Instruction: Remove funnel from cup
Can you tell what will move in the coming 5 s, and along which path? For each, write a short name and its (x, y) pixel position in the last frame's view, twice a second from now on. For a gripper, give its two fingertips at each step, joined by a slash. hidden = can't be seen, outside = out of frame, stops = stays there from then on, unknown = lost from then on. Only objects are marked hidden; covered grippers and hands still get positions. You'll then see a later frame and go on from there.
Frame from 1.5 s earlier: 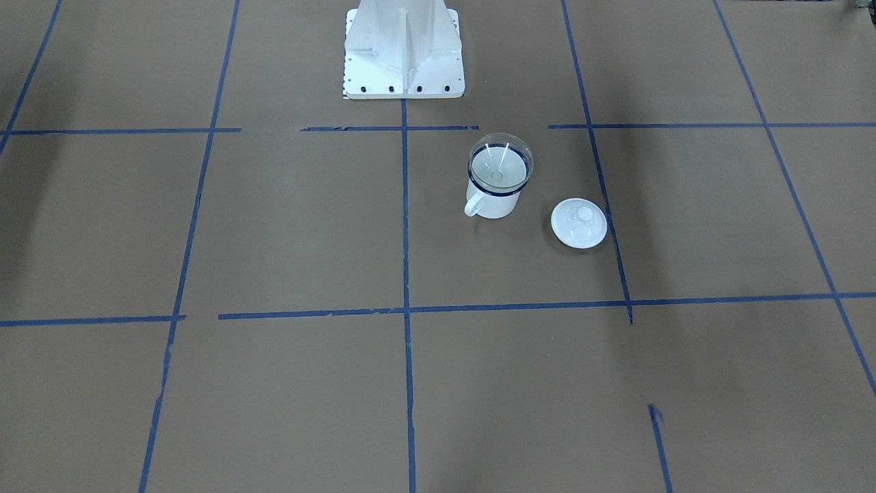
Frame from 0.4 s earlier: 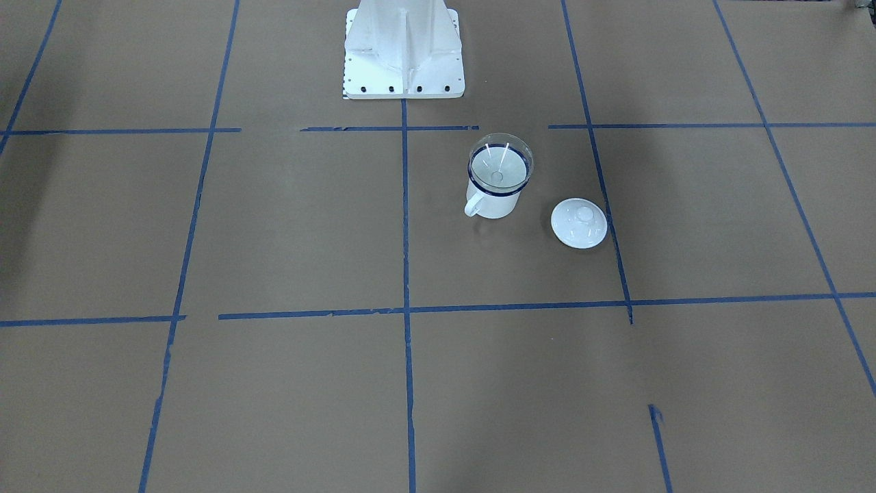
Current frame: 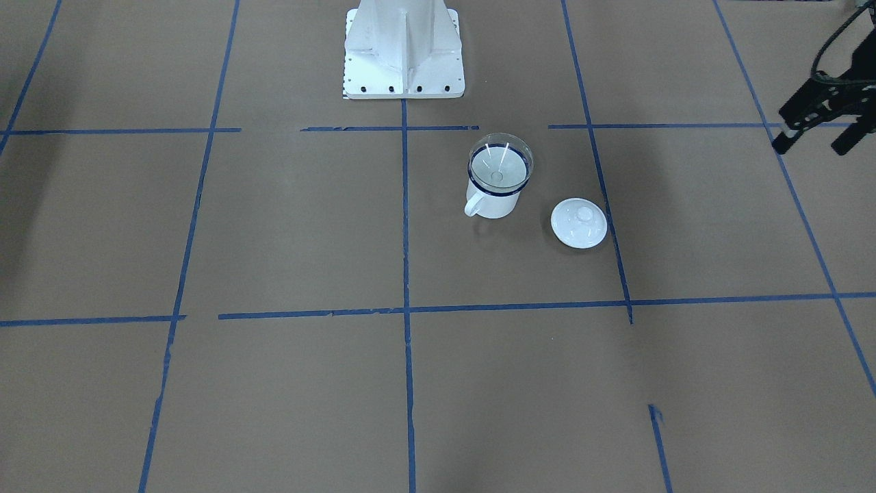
clear plastic funnel: (500, 163) (500, 163) (500, 163) (500, 163) (500, 163) (501, 164) (503, 164) (540, 159) (568, 172) (574, 234) (580, 297)
robot's left gripper: (838, 152)/(783, 151) (673, 168)/(617, 168) (562, 158)/(507, 162) (508, 147)/(460, 153) (495, 160)/(452, 165) (479, 167)/(461, 168) (475, 164)/(473, 164) (516, 133)/(514, 134) (535, 182)/(534, 183) (580, 292)/(579, 293) (596, 341)/(596, 342)

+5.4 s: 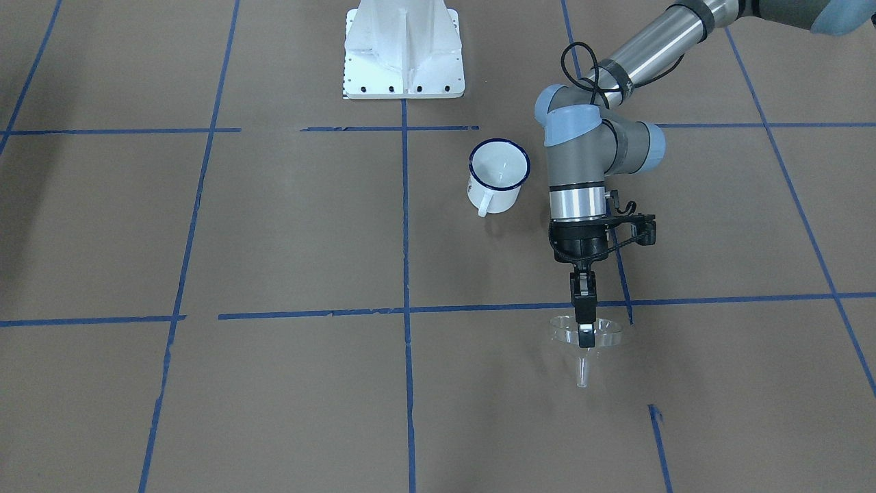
clear plastic funnel: (584, 341) (586, 350) stops
robot's left gripper: (588, 344)/(588, 345) (590, 353)/(590, 353) (591, 360)/(592, 361) (591, 359)/(589, 366) (594, 347)/(584, 363) (595, 323)/(570, 336) (621, 264)/(587, 270) (636, 225)/(595, 228) (637, 222)/(592, 226) (620, 227)/(575, 231) (605, 221)/(561, 224)

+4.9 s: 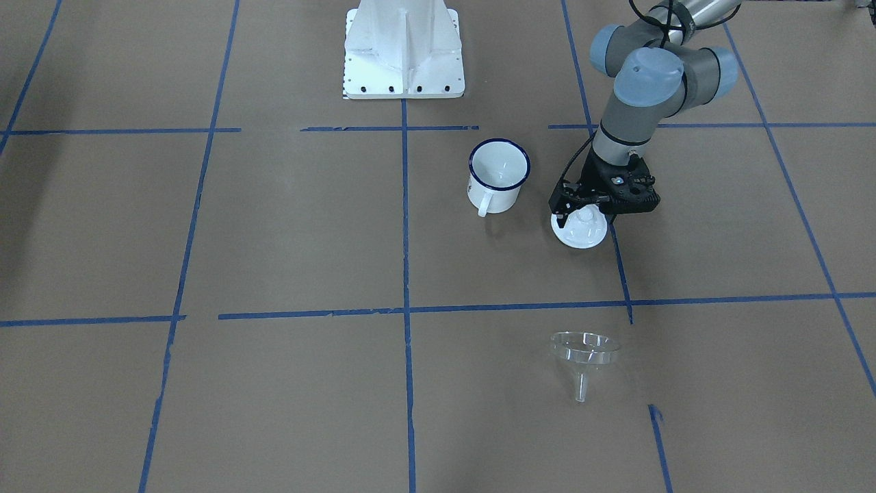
white round lid: (579, 223) (579, 223) (579, 224) (578, 224) (573, 207) (566, 182) (558, 159) (532, 155) (505, 151) (497, 152) (498, 156)
robot's left gripper: (607, 222)/(563, 225) (601, 218)/(560, 221) (595, 217)/(568, 219) (594, 218)/(571, 220) (593, 217)/(576, 219) (605, 190)/(587, 192) (571, 147)/(552, 152) (519, 133)/(502, 138) (511, 139)/(494, 144) (510, 145)/(493, 150) (515, 152)/(497, 157)

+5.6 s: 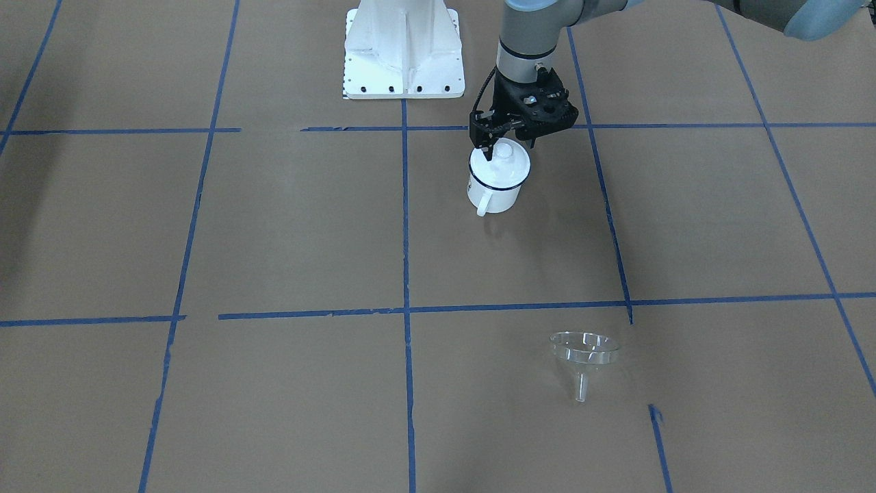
robot's left gripper: (525, 149)/(493, 158) (534, 144)/(487, 156) (577, 174)/(522, 177) (701, 233)/(637, 230) outside/(812, 256) outside outside outside stops

